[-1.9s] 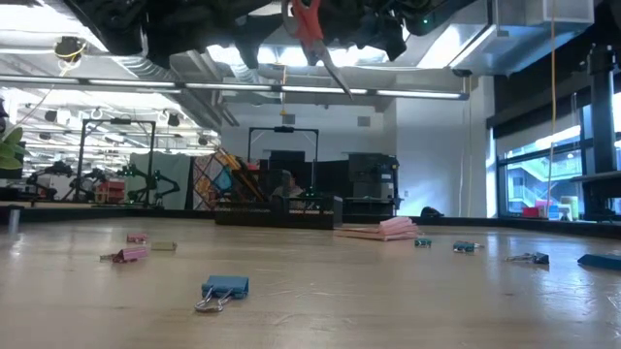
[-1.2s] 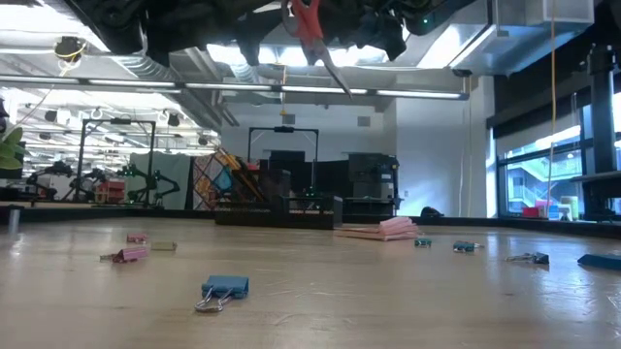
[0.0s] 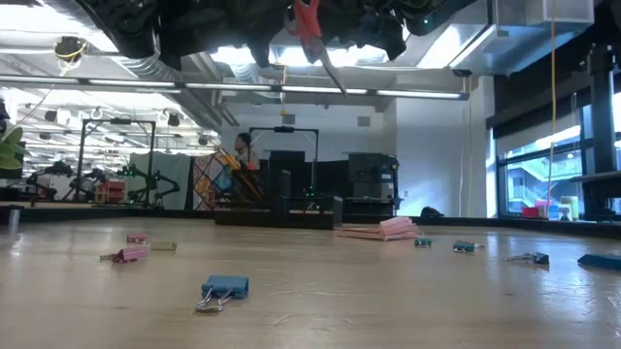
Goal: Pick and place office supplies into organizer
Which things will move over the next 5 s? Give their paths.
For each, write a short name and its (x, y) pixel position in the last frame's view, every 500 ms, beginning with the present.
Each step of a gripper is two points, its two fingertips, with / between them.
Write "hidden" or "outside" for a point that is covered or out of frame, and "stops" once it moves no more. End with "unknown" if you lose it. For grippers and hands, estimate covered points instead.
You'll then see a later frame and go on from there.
red-handled scissors: (310, 34) (310, 33) (309, 34) (308, 36) (292, 73) (274, 111) (270, 135) (268, 144) (262, 159) (258, 167) (254, 170)
robot's left gripper: (297, 10)/(294, 2) (294, 6)/(293, 4) (295, 10)/(294, 8) (291, 10)/(290, 9) (275, 72)/(275, 71) (255, 81)/(256, 80) (262, 107)/(263, 106) (255, 115)/(256, 114) (253, 123)/(254, 121) (250, 127)/(253, 123) (243, 93)/(246, 86)
robot's right gripper: outside/(294, 5) outside/(294, 6) (314, 4)/(295, 30) (314, 76)/(310, 95) (321, 110)/(324, 124) (321, 110)/(324, 123) (321, 109)/(323, 122) (321, 110)/(323, 123) (321, 110)/(323, 122) (322, 111)/(324, 123) (326, 110)/(327, 122)

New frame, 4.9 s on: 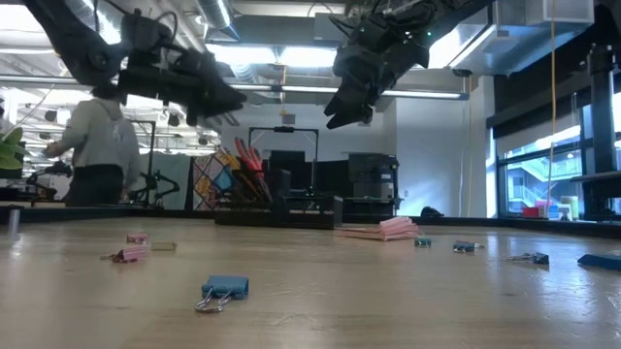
pink sticky note pad: (378, 230) (378, 230) (378, 230) (378, 230) (378, 230) (377, 230) (374, 230) (364, 207) (324, 135) (321, 165) (316, 190)
robot's left gripper: (243, 105)/(247, 99) (250, 38)/(245, 28) (252, 28)/(244, 16) (252, 37)/(245, 25) (252, 37)/(244, 25) (252, 38)/(244, 26) stops
robot's right gripper: (325, 114)/(328, 126) (341, 86)/(334, 100) (375, 102)/(356, 110) (404, 174)/(377, 169) (405, 214)/(376, 203) (408, 249)/(380, 239) (397, 247)/(389, 244) (373, 204)/(372, 204) (314, 100)/(314, 100) (307, 148)/(307, 148) (306, 183)/(306, 183)

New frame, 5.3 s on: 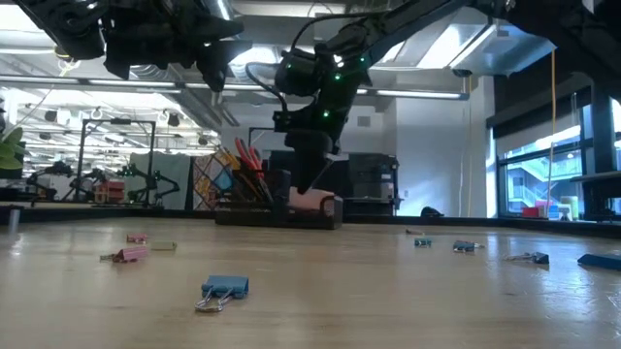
pink sticky note pad: (311, 201) (310, 203) (309, 217) stops
robot's left gripper: (251, 44)/(245, 31) (251, 44)/(245, 31) (251, 44)/(245, 31) (251, 46)/(244, 33) (250, 47)/(243, 34) (249, 54)/(243, 41) (249, 58)/(242, 44) (233, 98)/(229, 83) (212, 105)/(203, 89) (181, 126)/(160, 122) (170, 187)/(142, 189)
robot's right gripper: (301, 192)/(301, 192) (298, 191)/(299, 191) (297, 193)/(301, 191) (311, 148)/(315, 150) (360, 145)/(359, 150) (385, 177)/(390, 180) (357, 185)/(366, 189) (315, 147)/(320, 157) (319, 151)/(323, 160) (321, 154)/(325, 163) (330, 162)/(334, 170)

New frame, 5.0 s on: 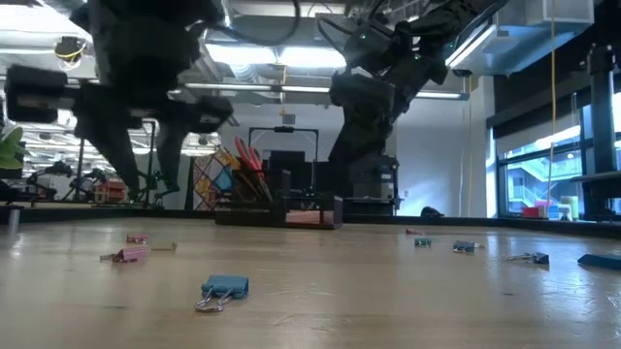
small pink binder clip: (137, 238) (137, 238) (137, 238) (137, 238) (137, 238) (136, 238) (141, 235) (216, 169) (251, 163) hidden hidden
robot's left gripper: (170, 187)/(142, 189) (157, 212)/(127, 214) (150, 234)/(119, 235) (148, 243)/(118, 245) (154, 243)/(124, 245) (148, 243)/(130, 244) (147, 239)/(133, 240) (212, 172)/(205, 172) (253, 154)/(253, 155) (258, 189)/(258, 191) (254, 198)/(254, 201)
robot's right gripper: (330, 162)/(334, 170) (331, 162)/(334, 170) (327, 160)/(331, 167) (334, 165)/(338, 173) (357, 181)/(360, 187) (357, 181)/(360, 187) (357, 181)/(360, 187) (357, 181)/(360, 187) (355, 180)/(357, 185) stops

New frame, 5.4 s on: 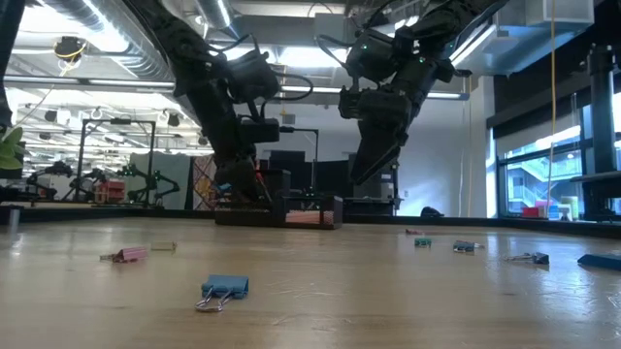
robot's left gripper: (256, 195)/(256, 198) (255, 194)/(256, 198) (261, 167)/(261, 169) (240, 100)/(226, 99) (211, 160)/(175, 163) (200, 194)/(159, 198) (193, 218)/(151, 222) (192, 231)/(153, 235) (194, 231)/(155, 235) (186, 229)/(145, 232) (177, 254)/(136, 257)

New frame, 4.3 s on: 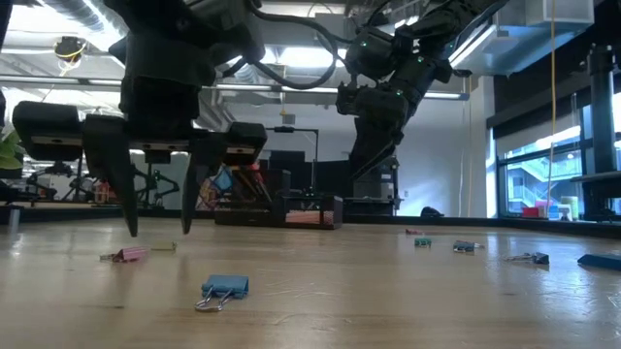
yellow binder clip: (163, 246) (163, 246) (164, 246) (164, 246) (165, 246) (169, 243) (251, 168) (258, 168) hidden hidden hidden
robot's left gripper: (185, 229)/(143, 231) (178, 251)/(136, 253) (176, 255)/(143, 257) (175, 256)/(150, 258) (171, 257)/(155, 258) (180, 241)/(167, 242) (253, 170)/(247, 171) (258, 166)/(258, 167) (252, 188)/(251, 190) (251, 194)/(251, 197) (255, 184)/(254, 187)

